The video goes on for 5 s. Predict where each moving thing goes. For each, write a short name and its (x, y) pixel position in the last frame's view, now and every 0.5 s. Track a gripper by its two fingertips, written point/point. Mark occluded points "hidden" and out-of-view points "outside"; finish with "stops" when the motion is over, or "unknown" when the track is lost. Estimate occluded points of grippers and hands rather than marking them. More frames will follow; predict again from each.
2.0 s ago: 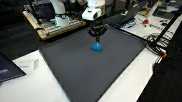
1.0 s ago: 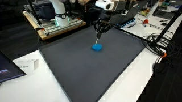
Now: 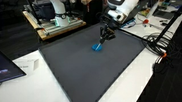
white pen with teal tip: (99, 46) (98, 46) (98, 47) (98, 45) (96, 43) (93, 38) (92, 34) (92, 31) (94, 29) (98, 30) (100, 33)
gripper: (101, 42)/(102, 43) (101, 42)/(102, 43) (101, 43)/(102, 44) (101, 42)/(102, 43) (99, 39)/(100, 40) (96, 34)/(97, 35) (93, 30)/(94, 30) (93, 26)/(94, 26) (95, 24)/(96, 25) (98, 26)/(99, 26) (100, 29)/(101, 29)

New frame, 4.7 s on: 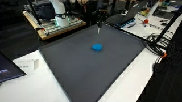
white pen with teal tip: (99, 31) (101, 34) (101, 39) (101, 42) (101, 44) (102, 40) (103, 36) (104, 34) (105, 33) (106, 32) (106, 32)
gripper: (99, 26)/(100, 26) (101, 30)/(102, 30) (101, 35)/(102, 35) (101, 38)/(102, 38) (101, 40)/(102, 40) (102, 38)/(103, 38) (103, 32)/(104, 32) (104, 30)/(106, 30) (107, 28)/(108, 28) stops

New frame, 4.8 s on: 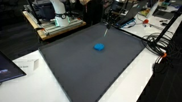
white pen with teal tip: (106, 32) (107, 32) (107, 34) (107, 36) (107, 39) (106, 41) (108, 41) (108, 40) stops
gripper: (107, 27)/(109, 28) (108, 27)/(109, 28) (110, 29)/(111, 30) (110, 32)/(111, 33) (110, 35)/(111, 36) (109, 38)/(110, 39) (111, 37)/(112, 38) (112, 36)/(113, 37) (112, 34)/(113, 35) (110, 35)/(112, 36) (111, 36)/(112, 36)

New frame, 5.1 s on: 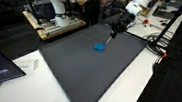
white pen with teal tip: (109, 40) (107, 40) (105, 37) (105, 36) (105, 35) (106, 37) (106, 39) (106, 42) (106, 44) (106, 47) (106, 47)
gripper: (111, 36)/(112, 37) (108, 36)/(110, 37) (105, 34)/(107, 34) (105, 32)/(106, 32) (105, 32)/(107, 32) (105, 34)/(107, 34) (105, 36)/(106, 36) (104, 39)/(105, 39) (103, 43)/(104, 42) (104, 46)/(105, 45) (103, 48)/(105, 47)

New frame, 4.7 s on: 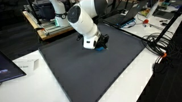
white pen with teal tip: (106, 48) (107, 46) (107, 44) (107, 43) (105, 39) (102, 38) (99, 39) (98, 38) (98, 38) (97, 38) (96, 38)
gripper: (103, 47)/(105, 46) (103, 47)/(105, 47) (105, 45)/(106, 44) (105, 40)/(107, 39) (104, 35)/(105, 35) (101, 35)/(102, 34) (98, 35)/(100, 35) (98, 34)/(99, 34) (97, 36)/(98, 36) (95, 36)/(96, 35) (95, 34)/(96, 33)

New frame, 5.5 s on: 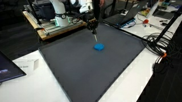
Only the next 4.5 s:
white pen with teal tip: (96, 37) (94, 38) (96, 37) (96, 39) (97, 40) (98, 41) (98, 42) (99, 42) (100, 43) (99, 40)
gripper: (94, 34)/(95, 33) (93, 35)/(94, 34) (94, 34)/(96, 33) (95, 35)/(96, 35) (96, 37)/(97, 36) (97, 38)/(98, 38) (98, 39)/(99, 39) (100, 40)/(101, 39) (99, 39)/(100, 39) (99, 37)/(100, 37)

